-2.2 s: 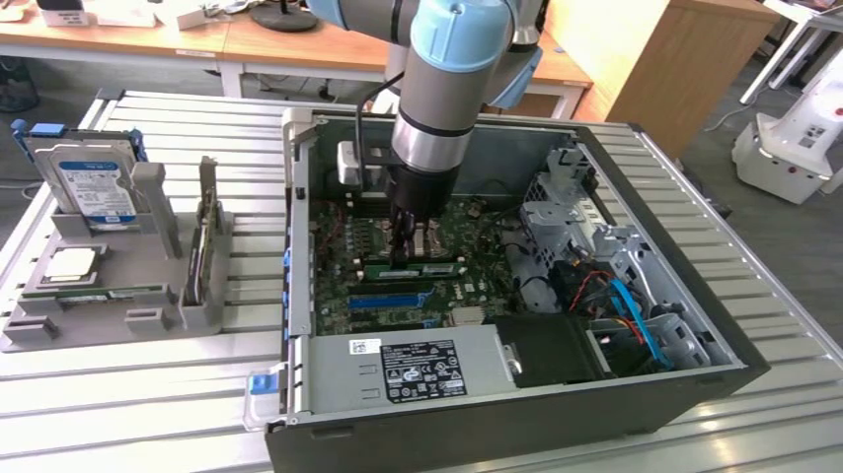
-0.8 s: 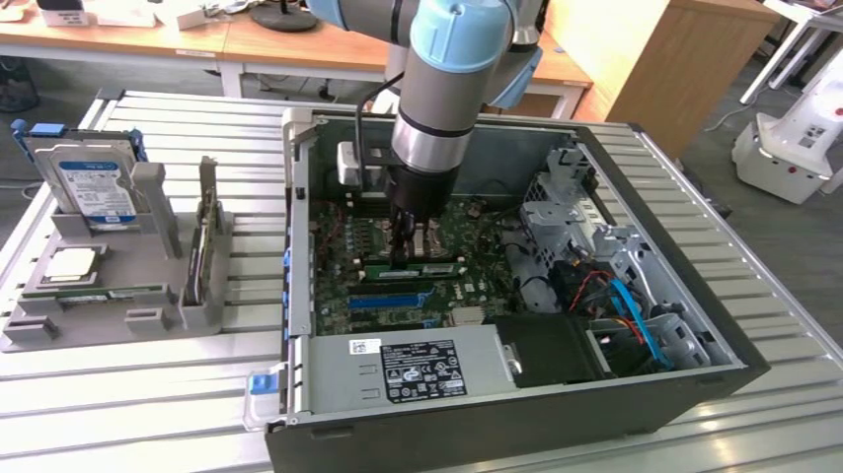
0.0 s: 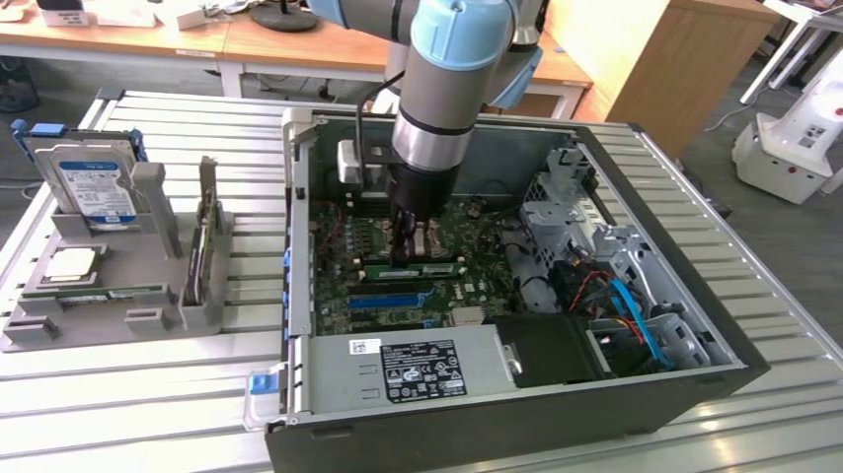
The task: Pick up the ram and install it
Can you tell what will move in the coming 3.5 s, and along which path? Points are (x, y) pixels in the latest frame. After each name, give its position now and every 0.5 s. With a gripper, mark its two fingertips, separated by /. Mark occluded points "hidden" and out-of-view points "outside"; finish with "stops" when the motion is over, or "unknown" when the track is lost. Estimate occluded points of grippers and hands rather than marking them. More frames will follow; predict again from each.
black robot gripper: (398, 268)/(398, 264) (399, 265)/(399, 261) (400, 262)/(400, 258) (401, 258)/(401, 254) (402, 254)/(402, 250) (403, 249)/(403, 245) stops

